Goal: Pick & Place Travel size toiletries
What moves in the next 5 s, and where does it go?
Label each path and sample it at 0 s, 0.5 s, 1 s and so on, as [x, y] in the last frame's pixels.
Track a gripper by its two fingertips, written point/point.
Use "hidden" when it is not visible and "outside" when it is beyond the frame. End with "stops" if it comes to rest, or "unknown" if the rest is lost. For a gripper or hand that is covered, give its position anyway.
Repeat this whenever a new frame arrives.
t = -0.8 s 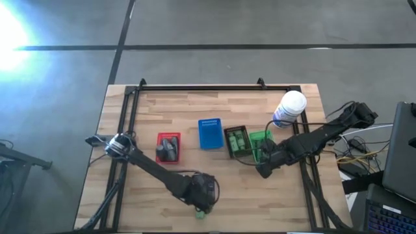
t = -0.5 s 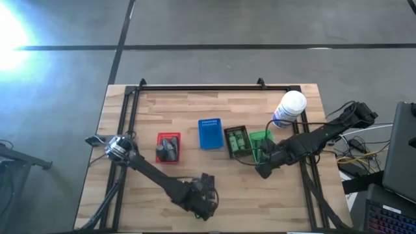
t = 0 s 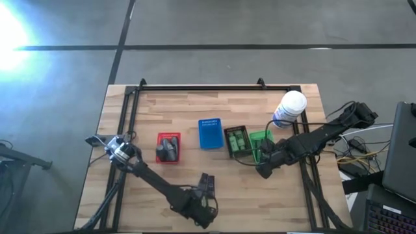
small green bottle: hidden hidden [218, 191] [222, 183] [223, 181] hidden [236, 138] [234, 138] stops
black toiletry tube: [203, 184] [203, 184] [203, 184] hidden hidden hidden [203, 184] [203, 184] [203, 184] [206, 172] [210, 151]
robot's left gripper: [194, 210]/[207, 215] [199, 205]/[203, 208] [212, 183]/[213, 190] [217, 172]/[216, 179] [219, 171]/[219, 179] [218, 171]/[218, 178] [192, 156]/[201, 168] [192, 169]/[202, 178] [201, 173]/[211, 181] [202, 172]/[205, 175] [210, 125]/[215, 127]
robot's right gripper: [260, 166]/[270, 156] [262, 174]/[268, 163] [238, 179]/[242, 172] [228, 177]/[234, 170] [220, 183]/[227, 175] [222, 181]/[226, 178] [243, 151]/[247, 150] [234, 141]/[241, 139] [239, 141]/[253, 135] [243, 144]/[253, 137] [248, 136]/[257, 132]

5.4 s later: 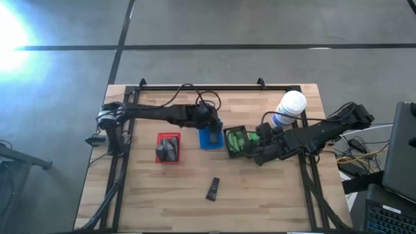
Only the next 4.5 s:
black toiletry tube: [213, 189] [214, 180] [216, 171] [216, 153] [214, 135] stops
robot's left gripper: [206, 120]/[217, 124] [207, 174]/[218, 182] [211, 176]/[219, 183] [219, 138]/[224, 140] [208, 123]/[219, 127] [192, 121]/[201, 134] [169, 129]/[167, 143] [154, 118]/[154, 132] [152, 119]/[156, 129] [156, 125]/[160, 133]
robot's right gripper: [247, 140]/[258, 134] [249, 143]/[260, 135] [251, 144]/[261, 135] [263, 145]/[272, 138] [261, 149]/[271, 141] [273, 150]/[279, 135] [262, 145]/[258, 133] [263, 133]/[260, 121] [256, 137]/[255, 128] [260, 139]/[259, 133]

